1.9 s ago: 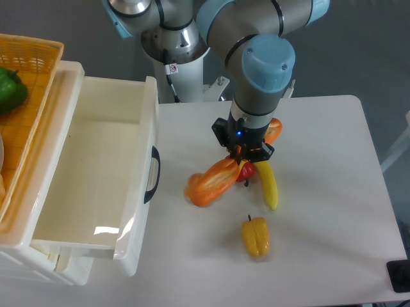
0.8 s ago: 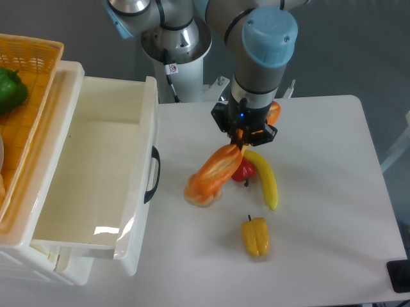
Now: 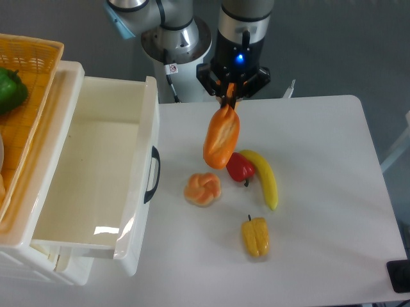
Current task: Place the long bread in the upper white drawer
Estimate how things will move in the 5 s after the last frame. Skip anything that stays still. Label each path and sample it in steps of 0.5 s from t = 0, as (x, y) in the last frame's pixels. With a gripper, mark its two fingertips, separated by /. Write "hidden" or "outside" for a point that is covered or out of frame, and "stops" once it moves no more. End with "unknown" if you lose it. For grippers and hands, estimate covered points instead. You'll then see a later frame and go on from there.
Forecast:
long bread loaf: (230, 114) (208, 107) (173, 121) (133, 137) (105, 144) (94, 145) (94, 145) (94, 144) (92, 145) (95, 146) (104, 148)
gripper: (229, 109)/(229, 109) (206, 103)/(206, 103) (170, 119)/(170, 119) (129, 133)/(129, 133) (104, 137)/(104, 137) (101, 139)/(85, 137) (109, 137)/(85, 136) (109, 136)/(81, 134) (109, 136)/(78, 134) (111, 137)/(80, 135) (118, 139)/(88, 137)

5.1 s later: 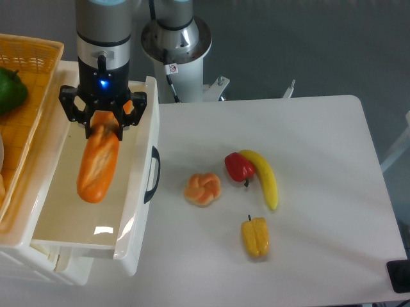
long bread loaf: (104, 148) (106, 148) (106, 149) (106, 148) (106, 147) (108, 148) (109, 148) (111, 147) (113, 148) (115, 153) (89, 170)
gripper: (121, 139)/(90, 137) (122, 140)/(92, 139) (120, 140)/(93, 139) (114, 141)/(99, 140) (107, 140)/(107, 140) (109, 140)/(109, 140) (111, 140)/(111, 140) (114, 140)/(112, 140) (121, 138)/(102, 138) (138, 132)/(92, 132) (137, 132)/(88, 131)

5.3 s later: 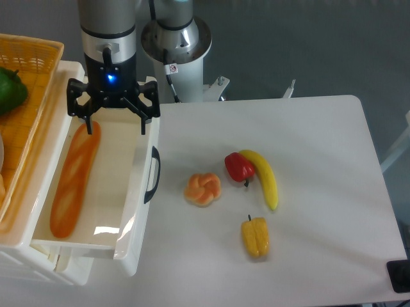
gripper: (140, 134)/(91, 133) (168, 138)/(121, 141) (212, 139)/(167, 143) (228, 141)/(183, 144) (246, 150)/(204, 153) (271, 154)/(230, 156) (279, 162)/(239, 163) (289, 159)/(250, 161) (286, 159)/(247, 161) stops

